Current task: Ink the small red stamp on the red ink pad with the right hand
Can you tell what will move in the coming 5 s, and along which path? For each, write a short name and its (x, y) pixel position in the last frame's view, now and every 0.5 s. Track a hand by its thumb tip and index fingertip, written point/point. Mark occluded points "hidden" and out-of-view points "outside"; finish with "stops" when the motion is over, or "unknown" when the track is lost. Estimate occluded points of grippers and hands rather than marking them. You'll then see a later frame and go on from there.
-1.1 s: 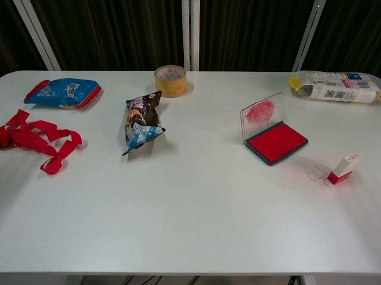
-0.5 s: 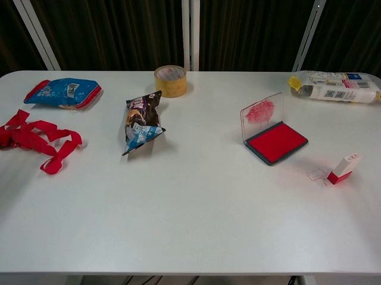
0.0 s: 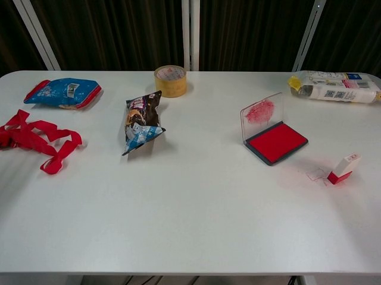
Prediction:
small white stamp with red base: (344, 169) (344, 169) (344, 168) (343, 168) (342, 167) (340, 166) (338, 165) (324, 150) (301, 127) (283, 132) (283, 133)
right robot hand: outside (380, 153)/(346, 112) (351, 166)/(327, 133) (345, 169)/(333, 150) (343, 169)/(336, 156) (342, 168)/(337, 158) (340, 168)/(335, 158) (324, 153)/(320, 144) (301, 129)/(295, 121) (282, 135)/(276, 126) (280, 138)/(275, 129)

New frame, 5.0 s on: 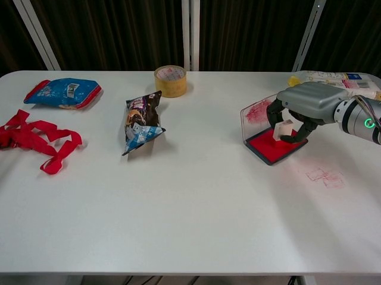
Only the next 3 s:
small white stamp with red base: (283, 133) (300, 129) (322, 148) (328, 163) stops
right robot hand: (280, 138)/(275, 129) (299, 133)/(294, 124) (322, 151)/(317, 142) (329, 166)/(323, 158) (329, 168)/(321, 160) (331, 168)/(314, 155) (336, 171)/(301, 138)

